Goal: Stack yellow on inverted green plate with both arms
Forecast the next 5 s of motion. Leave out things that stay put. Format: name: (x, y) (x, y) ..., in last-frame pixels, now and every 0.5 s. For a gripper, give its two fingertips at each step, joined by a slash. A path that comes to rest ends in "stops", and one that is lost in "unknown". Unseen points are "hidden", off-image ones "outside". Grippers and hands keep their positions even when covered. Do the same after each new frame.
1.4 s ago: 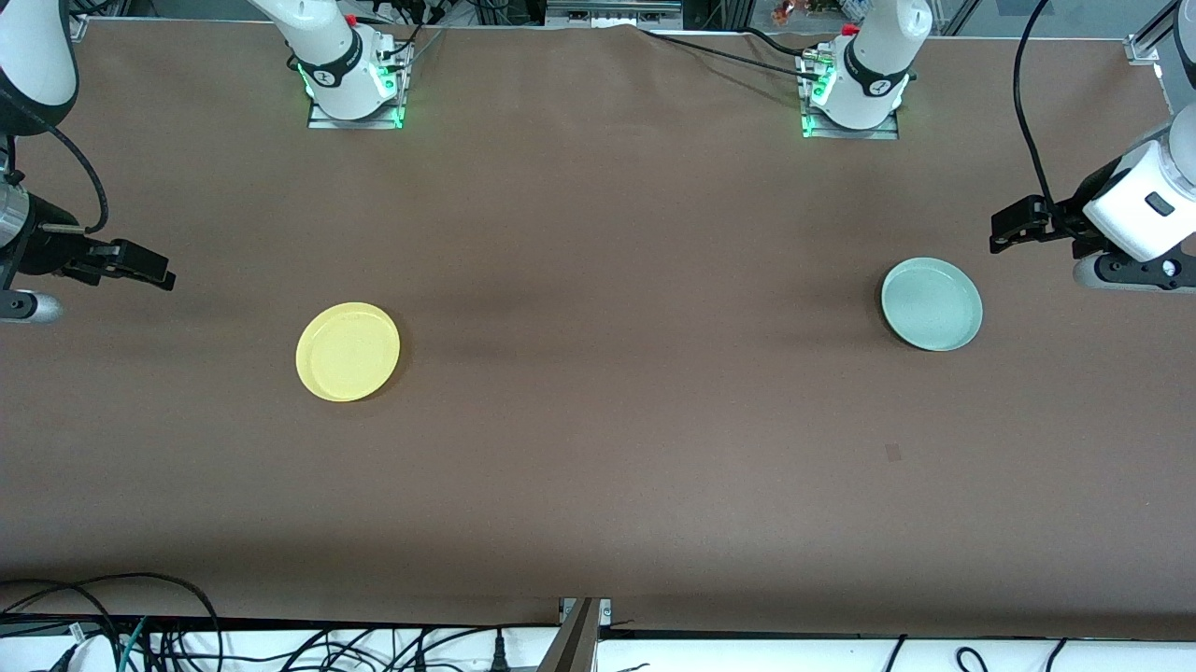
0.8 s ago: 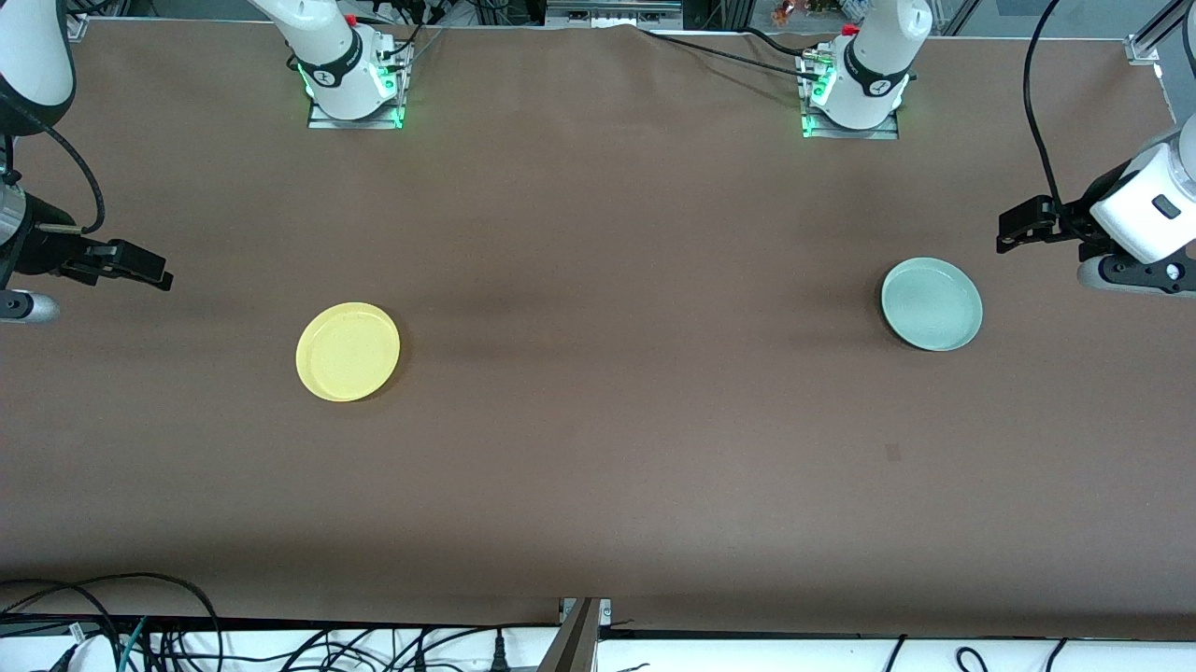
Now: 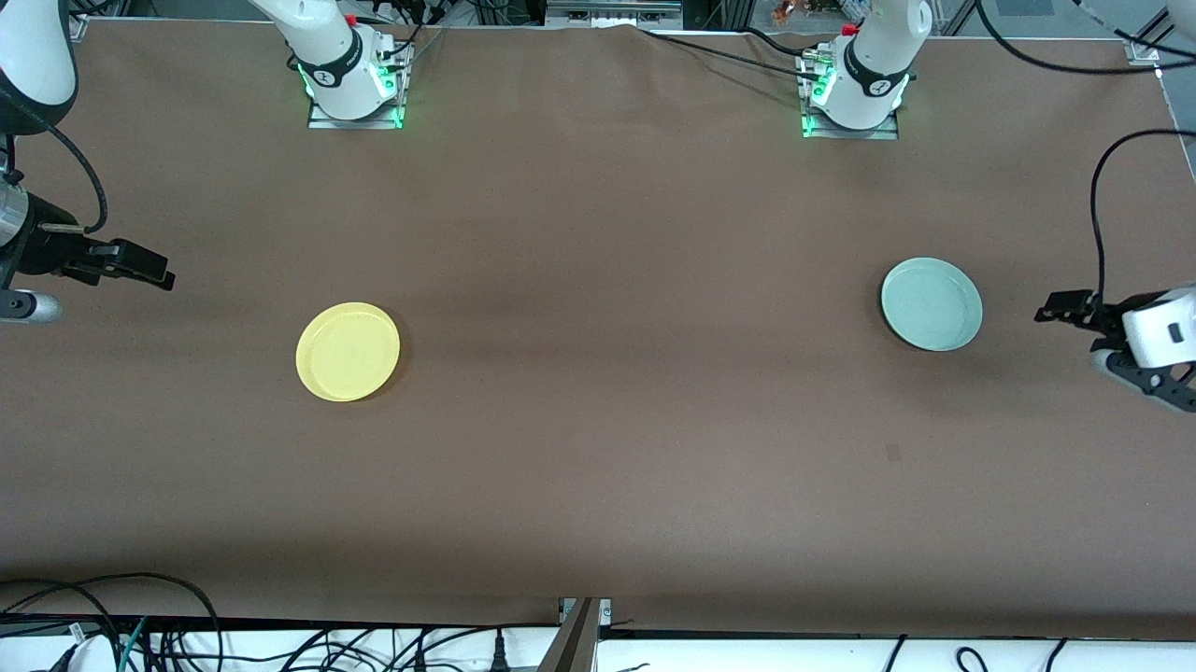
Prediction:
yellow plate: (348, 351) (348, 351) (348, 351) (348, 351) (348, 351) (348, 351) (348, 351) (348, 351) (348, 351) (349, 358) (353, 379)
pale green plate: (931, 304) (931, 304) (931, 304) (933, 308) (942, 337) (927, 374) (885, 400) (825, 391) (740, 356) (720, 337) (674, 332)
robot's left gripper: (1040, 316)/(1091, 344) (986, 335)/(1028, 365) (948, 323)/(986, 353) (958, 336)/(970, 348) (984, 370)/(986, 372) (975, 415)/(977, 417) (937, 432)/(939, 434) (852, 414)/(854, 415) (753, 361)/(754, 362) (715, 328)/(718, 329) (623, 317)/(656, 326)
robot's right gripper: (101, 279)/(168, 284) (90, 277)/(157, 284) (96, 281)/(163, 286) (121, 285)/(185, 290) (188, 342)/(244, 343) (233, 362)/(283, 364) (255, 353)/(303, 355) (271, 348)/(307, 350) (298, 351)/(314, 353) (302, 354)/(305, 354) (301, 370)/(302, 370)

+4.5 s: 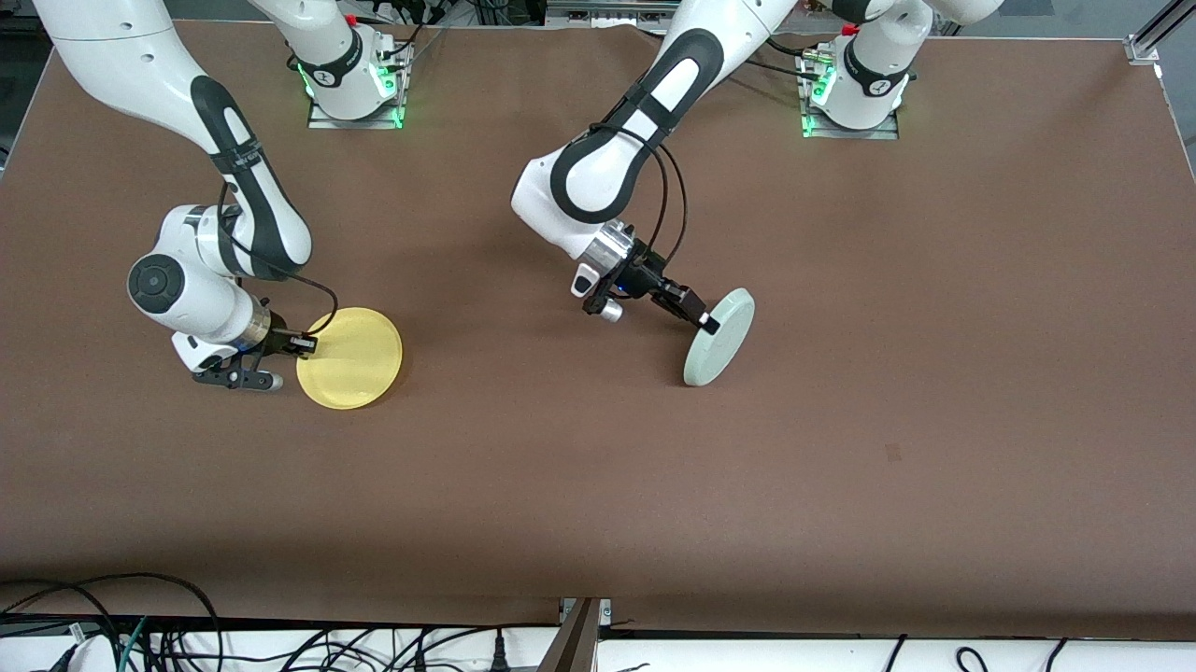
yellow plate: (349, 358) (353, 381) (392, 382) (484, 370) (582, 340) (668, 317) stops
pale green plate: (720, 336) (671, 332) stops
robot's left gripper: (713, 328)/(717, 329) (619, 316)/(653, 325) (597, 335)/(647, 343) (747, 376)/(813, 380) (913, 347)/(989, 354) (984, 267)/(1064, 276) (1008, 253)/(1087, 258) stops
robot's right gripper: (302, 354)/(304, 355) (302, 371)/(303, 371) (334, 373)/(335, 373) (435, 355)/(436, 355) (598, 311)/(599, 311) (622, 299)/(623, 299) (623, 306)/(625, 306) (620, 304)/(636, 309) (590, 304)/(631, 320) (454, 295)/(503, 317) (300, 289)/(351, 316)

